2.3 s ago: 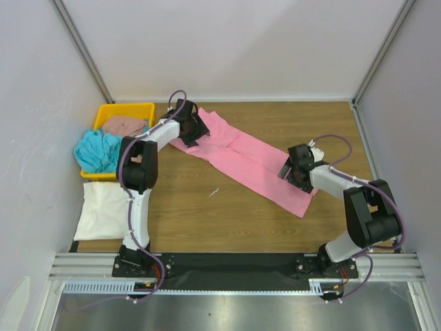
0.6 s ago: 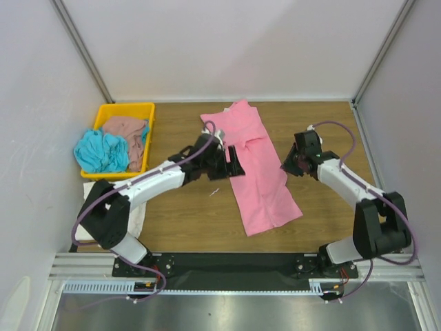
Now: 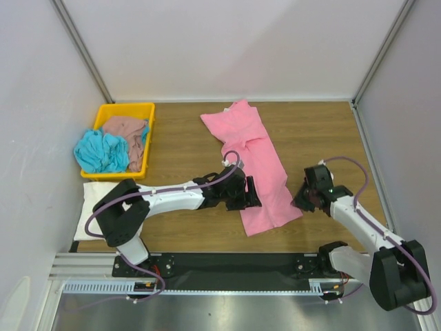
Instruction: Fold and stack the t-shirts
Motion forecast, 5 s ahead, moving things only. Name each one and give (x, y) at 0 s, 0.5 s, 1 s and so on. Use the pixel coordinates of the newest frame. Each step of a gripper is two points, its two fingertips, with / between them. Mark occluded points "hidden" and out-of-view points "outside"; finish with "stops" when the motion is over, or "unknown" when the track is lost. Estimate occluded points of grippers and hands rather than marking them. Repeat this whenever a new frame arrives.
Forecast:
pink t-shirt: (255, 165) (255, 165) (253, 167) (253, 167) (251, 169) (244, 175) (233, 181) stops
robot's left gripper: (245, 207)/(261, 204) (238, 214)/(254, 211) (232, 217)/(248, 213) (239, 226)/(250, 224) (242, 227)/(242, 227) (217, 233)/(217, 233) (189, 237)/(201, 234) (191, 239)/(207, 236) (196, 242)/(210, 239) (202, 243)/(206, 242) (201, 242)/(201, 242)
robot's right gripper: (292, 202)/(293, 203) (293, 216)/(293, 216) (292, 226)/(292, 226) (293, 220)/(293, 220) (297, 210)/(297, 210) (288, 211)/(288, 211) (263, 210)/(265, 210) (255, 221)/(266, 225) (257, 243)/(269, 247) (257, 248)/(259, 249) (259, 247)/(259, 247)

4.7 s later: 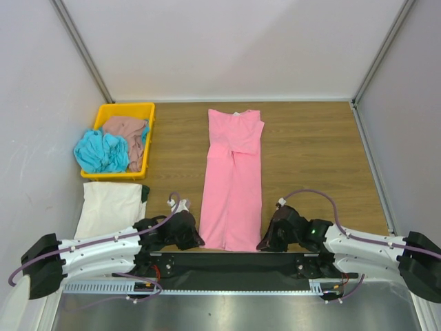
pink t-shirt: (233, 181) (233, 174) (233, 162) (232, 156) (233, 154) stops
robot's left gripper: (203, 243)/(203, 243) (202, 231)/(202, 231) (202, 195)/(202, 195) (206, 165)/(206, 165) (210, 158)/(210, 158) (211, 155)/(211, 155) (210, 156)/(211, 156) (201, 132)/(218, 128) (203, 151)/(218, 145) (212, 147)/(226, 141) (210, 140)/(222, 133)
robot's right gripper: (258, 248)/(258, 248) (256, 233)/(256, 233) (259, 195)/(259, 195) (256, 167)/(256, 167) (257, 163)/(257, 163) (259, 158)/(259, 158) (258, 156)/(258, 156) (254, 137)/(264, 144) (247, 149)/(256, 155) (244, 139)/(252, 145) (248, 135)/(255, 142)

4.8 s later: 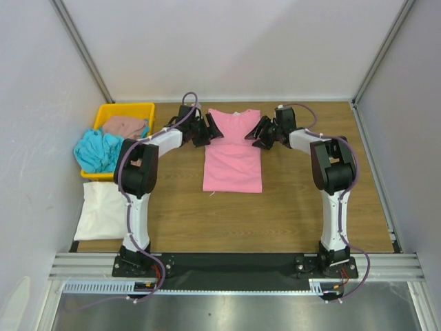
pink t-shirt: (234, 152) (234, 152) (234, 152) (234, 152) (234, 152) (234, 154) (235, 170) (235, 189) (234, 189) (234, 184) (234, 182)
robot's left gripper: (210, 142)/(223, 136) (207, 134)/(221, 129) (191, 137)/(208, 132) (195, 187)/(213, 182) (196, 193)/(211, 188) (205, 188)/(207, 187) (205, 197)/(205, 197) (199, 228)/(199, 228) (197, 203)/(197, 203) (204, 175)/(204, 175) (204, 169)/(204, 169)
robot's right gripper: (246, 138)/(253, 144) (249, 130)/(257, 136) (254, 138)/(269, 146) (255, 188)/(270, 195) (256, 190)/(266, 194) (257, 188)/(259, 189) (261, 198)/(261, 198) (266, 232)/(266, 232) (267, 214)/(267, 214) (271, 179)/(271, 179) (268, 173)/(268, 173)

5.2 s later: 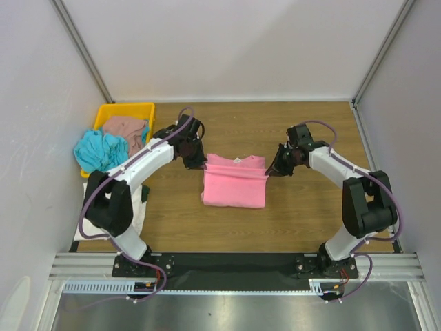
robot's left gripper: (205, 167)/(205, 167) (206, 165)/(206, 165) (195, 160)/(209, 155) (192, 132)/(209, 125) (210, 158)/(224, 149) (215, 153)/(229, 145) (212, 149)/(225, 141) (195, 120)/(214, 114) (196, 166)/(217, 162) (196, 177)/(216, 172) (210, 174)/(217, 171)
robot's right gripper: (267, 174)/(267, 174) (265, 168)/(265, 168) (260, 148)/(270, 154) (260, 127)/(269, 134) (244, 148)/(254, 156) (241, 148)/(250, 156) (245, 139)/(254, 147) (257, 114)/(271, 124) (276, 139)/(295, 147) (295, 144)/(317, 152) (307, 146)/(331, 156)

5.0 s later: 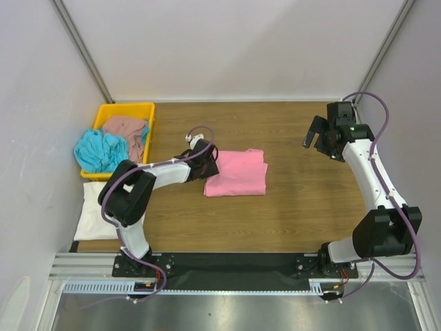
pink t-shirt: (236, 173) (215, 179) (185, 187) (155, 192) (139, 198) (127, 205) (108, 204) (101, 198) (101, 199) (99, 204) (99, 210)
robot's left gripper: (211, 173)/(217, 171) (199, 177)/(199, 177) (166, 178)/(166, 178) (137, 172)/(137, 172) (125, 190)/(125, 190) (100, 198)/(100, 198) (89, 189)/(89, 189) (87, 182)/(87, 182) (87, 186)/(87, 186) (80, 191)/(82, 192) (59, 191)/(83, 195)
robot's right gripper: (308, 146)/(331, 156) (311, 147)/(335, 158) (313, 151)/(336, 162) (312, 152)/(335, 163) (310, 158)/(332, 169) (307, 159)/(328, 170) (307, 160)/(328, 171) (306, 162)/(327, 173) (305, 162)/(326, 173) (304, 154)/(324, 166) (303, 154)/(323, 165)

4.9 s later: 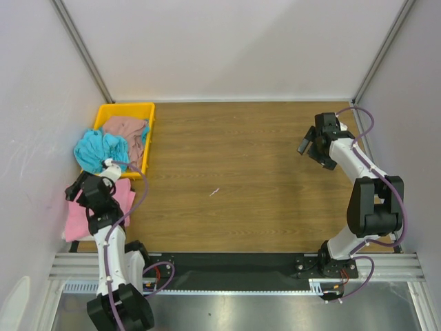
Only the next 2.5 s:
robot's left gripper: (67, 190)/(85, 195) (56, 184)/(85, 178) (86, 153)/(114, 146) (121, 130)/(150, 131) (138, 169)/(161, 165) (133, 174)/(156, 169)
robot's right gripper: (303, 154)/(324, 165) (303, 153)/(324, 165) (307, 132)/(328, 144) (334, 106)/(361, 116) (321, 167)/(343, 178) (320, 172)/(341, 184)

